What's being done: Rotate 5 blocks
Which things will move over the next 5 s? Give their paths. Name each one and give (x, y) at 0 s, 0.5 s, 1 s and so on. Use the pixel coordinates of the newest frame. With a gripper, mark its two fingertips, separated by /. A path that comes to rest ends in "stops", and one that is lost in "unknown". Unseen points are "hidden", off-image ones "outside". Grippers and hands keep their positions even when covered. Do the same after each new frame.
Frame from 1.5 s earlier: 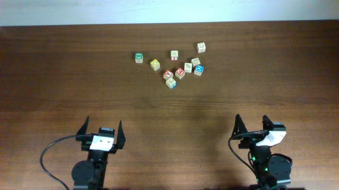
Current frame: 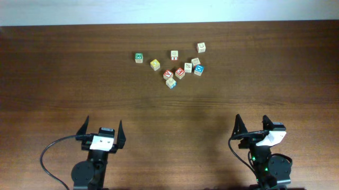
blue D block: (199, 70) (199, 70) (199, 70) (199, 70) (199, 70) (199, 75) (203, 99) (204, 105) stops
cream block with blue side: (171, 83) (171, 83) (171, 83) (171, 83) (171, 83) (171, 83) (171, 83) (171, 83) (172, 85) (179, 94) (184, 98)
robot's left gripper: (88, 117)/(118, 121) (89, 105)/(120, 112) (90, 38)/(121, 49) (105, 48)/(130, 56) stops
robot's right gripper: (238, 115)/(262, 115) (241, 106)/(268, 103) (217, 45)/(242, 43) (188, 61)/(204, 61) (197, 63)/(208, 67) (197, 68)/(203, 70) (200, 97)/(206, 98) (185, 71)/(199, 71) (168, 80)/(178, 83) (178, 102)/(185, 102) (186, 105)/(198, 106)

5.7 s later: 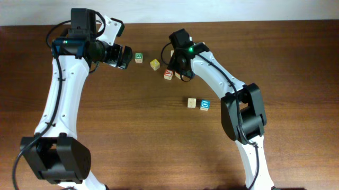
red E block: (180, 74) (181, 88) (183, 99) (185, 103) (185, 103) (186, 104) (189, 104) stops
red A block: (168, 74) (168, 74) (168, 74) (168, 74) (172, 88) (176, 103) (176, 107) (176, 107) (178, 107) (180, 106) (182, 106)
cream block with slashed circle: hidden hidden hidden (188, 68) hidden hidden hidden (187, 68) (181, 81) (176, 94) (172, 104)
robot's right gripper: (173, 66)/(186, 72) (179, 75)/(184, 77) (181, 101)/(189, 102) (163, 65)/(175, 67) (166, 73)/(172, 75) (173, 102)/(179, 102) (173, 74)/(184, 75) (180, 63)/(190, 64) (173, 78)/(179, 79) (158, 109)/(165, 109) (172, 107)/(179, 105)

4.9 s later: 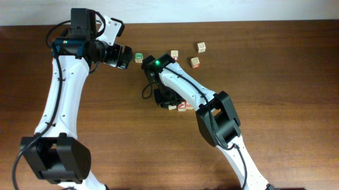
red E block: (190, 105) (192, 104) (194, 104) (196, 104) hidden hidden hidden (200, 103) stops
red A block: (182, 106) (184, 106) (186, 105) (189, 105) (189, 105) hidden hidden (193, 106) stops
cream block with slashed circle: (172, 105) (173, 104) (174, 104) (175, 103) (175, 103) hidden hidden (185, 106) stops
robot's right gripper: (169, 107)/(177, 106) (169, 107)/(180, 105) (203, 41)/(215, 42) (167, 85)/(172, 85) (159, 93)/(164, 93) (170, 98)/(173, 98) (175, 101)/(179, 101) (200, 93)/(205, 94) (202, 98)/(207, 98) (217, 89)/(223, 90) (215, 99)/(220, 99)

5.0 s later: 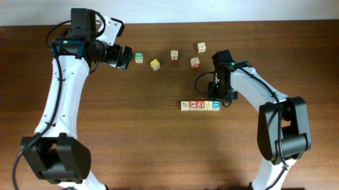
blue D block: (216, 106) (216, 106) (216, 106) (216, 106) (216, 106) (215, 106) (199, 107) (188, 108) stops
cream block with blue side: (208, 106) (208, 106) (208, 106) (208, 106) (208, 106) (207, 106) (192, 107) (180, 108) stops
red E block: (200, 106) (200, 106) (200, 106) (200, 106) (200, 106) (199, 106) (184, 107) (172, 108) stops
red A block: (193, 106) (193, 106) (193, 106) (193, 106) (193, 106) (192, 106) (176, 107) (164, 108) stops
cream block with slashed circle: (185, 106) (185, 106) (185, 106) (185, 106) (185, 106) (184, 106) (169, 107) (156, 108) stops
robot's left gripper: (105, 48)/(130, 56) (105, 48)/(130, 56) (105, 48)/(130, 56) (105, 48)/(130, 56) (105, 48)/(130, 56) (105, 48)/(130, 56) (105, 48)/(130, 56) (105, 48)/(130, 56) (105, 48)/(130, 56) (124, 80)/(132, 79) (144, 111)/(144, 111)
robot's right gripper: (215, 99)/(220, 99) (214, 99)/(222, 100) (225, 110)/(234, 111) (219, 114)/(227, 115) (224, 117)/(232, 117) (220, 109)/(228, 109) (206, 109)/(213, 108) (195, 112)/(202, 111) (215, 73)/(225, 73) (221, 90)/(230, 90) (209, 103)/(209, 103)

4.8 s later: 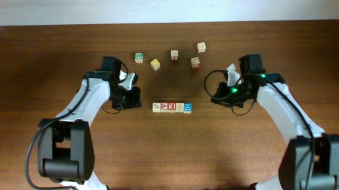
blue D block: (188, 108) (188, 108) (188, 108) (188, 108) (188, 108) (188, 108) (188, 108) (187, 109) (183, 105) (176, 100) (170, 98)
cream block with blue side: (180, 108) (180, 108) (180, 108) (180, 108) (180, 108) (180, 108) (180, 108) (179, 108) (175, 106) (169, 102) (164, 100)
red E block: (172, 108) (172, 108) (172, 108) (172, 108) (172, 108) (173, 108) (172, 108) (171, 108) (168, 107) (162, 103) (159, 102)
red A block: (164, 108) (164, 108) (164, 108) (164, 108) (164, 108) (165, 108) (164, 108) (163, 108) (160, 107) (156, 105) (154, 105)
cream block with slashed circle: (156, 108) (156, 108) (156, 108) (156, 108) (156, 108) (157, 108) (156, 108) (156, 108) (153, 107) (149, 107) (150, 107)
robot's left gripper: (139, 105)/(139, 105) (146, 107)/(146, 107) (150, 107)/(150, 107) (150, 107)/(150, 107) (151, 108)/(151, 108) (151, 108)/(151, 108) (151, 108)/(151, 108) (151, 108)/(151, 108) (147, 108)/(147, 108) (145, 108)/(145, 108) (143, 108)/(143, 108)
robot's right gripper: (212, 100)/(212, 100) (204, 100)/(204, 100) (203, 103)/(203, 103) (203, 110)/(203, 110) (202, 108)/(202, 108) (194, 109)/(195, 109) (193, 109)/(193, 109) (192, 109)/(192, 109) (187, 106)/(187, 106) (182, 100)/(182, 100) (172, 96)/(172, 96)

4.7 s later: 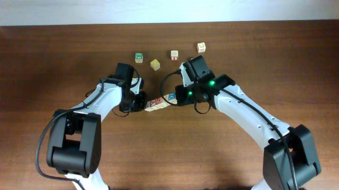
blue D block: (173, 98) (168, 97) (163, 96) (158, 96) (156, 96) stops
cream block with blue side: (166, 100) (163, 100) (160, 99) (157, 99) stops
cream block with slashed circle: (148, 107) (150, 107) (152, 107) (155, 108) stops
robot's left gripper: (144, 108)/(144, 108) (145, 108)/(145, 108) (147, 109)/(147, 109) (149, 109)/(149, 109) (148, 109)/(148, 109) (134, 101)/(134, 101) (134, 101)/(134, 101) (134, 101)/(134, 101) (113, 64)/(126, 65) (100, 62)/(130, 65) (100, 62)/(130, 65)
robot's right gripper: (177, 97)/(177, 97) (168, 95)/(168, 95) (165, 94)/(165, 94) (159, 95)/(160, 95) (156, 95)/(157, 95) (156, 95)/(157, 95) (157, 94)/(157, 94) (157, 92)/(157, 92) (197, 59)/(216, 54) (276, 119)/(317, 105) (248, 107)/(284, 91)

